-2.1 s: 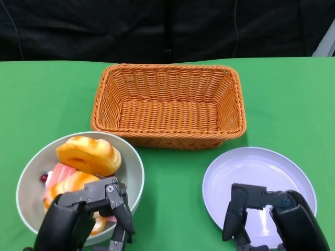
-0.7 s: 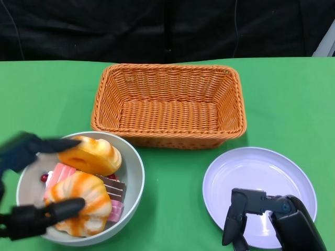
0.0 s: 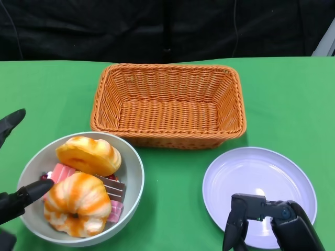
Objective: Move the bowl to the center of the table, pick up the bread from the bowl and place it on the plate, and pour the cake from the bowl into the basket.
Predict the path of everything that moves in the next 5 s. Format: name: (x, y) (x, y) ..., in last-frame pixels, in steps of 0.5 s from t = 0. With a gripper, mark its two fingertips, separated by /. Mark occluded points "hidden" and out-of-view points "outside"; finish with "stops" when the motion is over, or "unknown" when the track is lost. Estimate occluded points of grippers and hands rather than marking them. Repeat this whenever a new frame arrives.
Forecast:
pale gray-green bowl: (80, 188) (80, 188) (92, 188) (103, 187) (122, 187) (149, 188) (163, 190) (169, 192) (172, 194) (174, 195) (176, 196)
ring-shaped bread with orange underside: (89, 156) (89, 156) (99, 155) (110, 155) (127, 155) (155, 156) (169, 158) (175, 161) (177, 158) (178, 153) (179, 149)
orange-striped ring-shaped bread: (77, 204) (77, 204) (89, 204) (100, 203) (117, 203) (142, 205) (155, 207) (162, 211) (165, 213) (166, 215) (168, 218)
lavender plate: (260, 197) (260, 197) (260, 197) (260, 197) (260, 197) (260, 197) (262, 197) (269, 195) (271, 195) stops
salmon-pink cake slice: (59, 182) (59, 182) (69, 181) (79, 180) (95, 179) (121, 178) (136, 179) (142, 182) (144, 184) (146, 186) (147, 187)
yellow cake slice: hidden hidden hidden hidden hidden hidden (151, 188) (157, 191) (160, 193) (161, 195) (162, 196)
chocolate cake slice: (107, 188) (107, 188) (117, 187) (127, 187) (142, 187) (167, 189) (180, 192) (186, 194) (188, 195) (189, 196) (191, 197)
magenta cake slice: (104, 210) (104, 210) (114, 210) (123, 209) (139, 210) (163, 212) (176, 214) (182, 217) (185, 218) (186, 218) (187, 219)
left gripper: (53, 181)/(25, 111) (39, 186)/(4, 136) (49, 179)/(25, 148) (59, 172)/(46, 159) (77, 167)/(70, 165) (106, 166)/(98, 166) (123, 170)/(113, 165) (133, 182)/(120, 166) (136, 186)/(123, 167) (137, 189)/(124, 168) (139, 192)/(125, 170)
right gripper: (237, 238)/(225, 250) (241, 243)/(229, 250) (241, 243)/(229, 250) (241, 243)/(230, 250) (240, 236)/(227, 241) (238, 220)/(219, 216) (216, 205)/(199, 168) (191, 191)/(180, 136) (187, 182)/(176, 136) (187, 175)/(176, 143) (187, 167)/(176, 150)

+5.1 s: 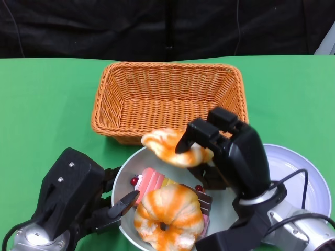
ring-shaped bread with orange underside: (179, 148) (209, 147) (240, 146) (267, 151) (272, 176) (267, 180) (263, 164) stops
left gripper: (139, 192)/(126, 170) (136, 193)/(124, 170) (134, 193)/(123, 170) (131, 194)/(122, 171) (129, 194)/(121, 171) (128, 194)/(119, 170) (128, 194)/(119, 170) (130, 194)/(120, 171) (132, 195)/(122, 172) stops
right gripper: (187, 165)/(176, 152) (219, 165)/(207, 150) (250, 164)/(238, 149) (277, 168)/(265, 153) (276, 194)/(260, 165) (260, 210)/(247, 150) (243, 203)/(236, 127) (213, 207)/(200, 120) (187, 228)/(164, 145) (176, 232)/(155, 167) (176, 218)/(163, 187)

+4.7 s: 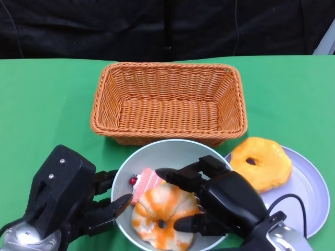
orange-striped ring-shaped bread: (166, 217) (171, 211) (203, 190) (236, 168) (269, 147) (277, 160) (285, 173) (292, 184) (294, 182) stops
left gripper: (132, 196)/(122, 173) (133, 195)/(124, 172) (129, 198)/(119, 164) (124, 200)/(114, 157) (120, 203)/(109, 150) (120, 205)/(110, 152) (120, 207)/(110, 154) (120, 209)/(112, 155) (116, 216)/(119, 155) (106, 241)/(142, 180) (118, 248)/(157, 222)
right gripper: (174, 225)/(155, 171) (178, 214)/(168, 198) (212, 195)/(205, 180) (246, 175)/(242, 161) (280, 156)/(279, 142) (281, 168)/(280, 138) (283, 180)/(280, 134) (282, 189)/(280, 128) (274, 187)/(278, 116) (270, 200)/(278, 118) (264, 212)/(274, 125)

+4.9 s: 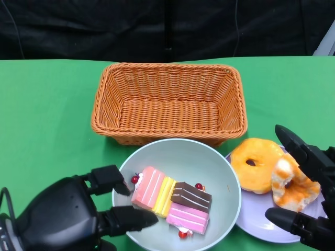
pale gray-green bowl: (176, 197) (176, 197) (178, 192) (168, 184) (159, 148) (167, 112) (168, 96) (160, 87) (152, 78) (157, 69) (166, 60)
salmon-pink cake slice: (147, 188) (148, 187) (150, 182) (140, 174) (133, 148) (147, 125) (155, 120) (151, 120) (147, 119) (148, 118) (151, 117)
yellow cake slice: (163, 197) (163, 197) (165, 191) (157, 183) (152, 155) hidden hidden hidden hidden hidden hidden
chocolate cake slice: (191, 197) (191, 197) (193, 191) (187, 182) (183, 146) (186, 113) hidden hidden hidden hidden (117, 89)
magenta cake slice: (187, 219) (187, 219) (189, 213) (183, 206) (182, 171) hidden hidden hidden hidden hidden hidden
left gripper: (116, 248)/(158, 220) (128, 249)/(155, 234) (131, 241)/(151, 235) (121, 236)/(136, 232) (128, 212)/(132, 201) (150, 178)/(145, 140) (155, 145)/(145, 105) (148, 111)/(133, 92) (141, 76)/(121, 78) (140, 70)/(121, 71) (141, 71)/(123, 65)
right gripper: (265, 213)/(275, 126) (258, 211)/(271, 119) (257, 207)/(272, 117) (260, 201)/(268, 134) (254, 206)/(244, 172) (256, 222)/(235, 222) (260, 230)/(240, 243) (261, 232)/(242, 246) stops

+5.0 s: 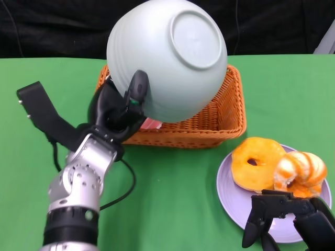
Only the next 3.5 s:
pale gray-green bowl: (166, 60) (167, 100) (167, 139) (156, 155) (145, 171) (137, 184) stops
left gripper: (141, 71)/(123, 65) (146, 132)/(137, 99) (150, 192)/(150, 133) (139, 210)/(154, 167) (127, 227)/(158, 200) (122, 237)/(159, 222) (141, 219)/(150, 199) (160, 200)/(142, 177)
right gripper: (262, 233)/(244, 247) (264, 231)/(246, 245) (265, 229)/(248, 243) (265, 228)/(247, 242) (264, 228)/(247, 242) (262, 228)/(245, 241) (255, 231)/(238, 242) (248, 234)/(232, 243)

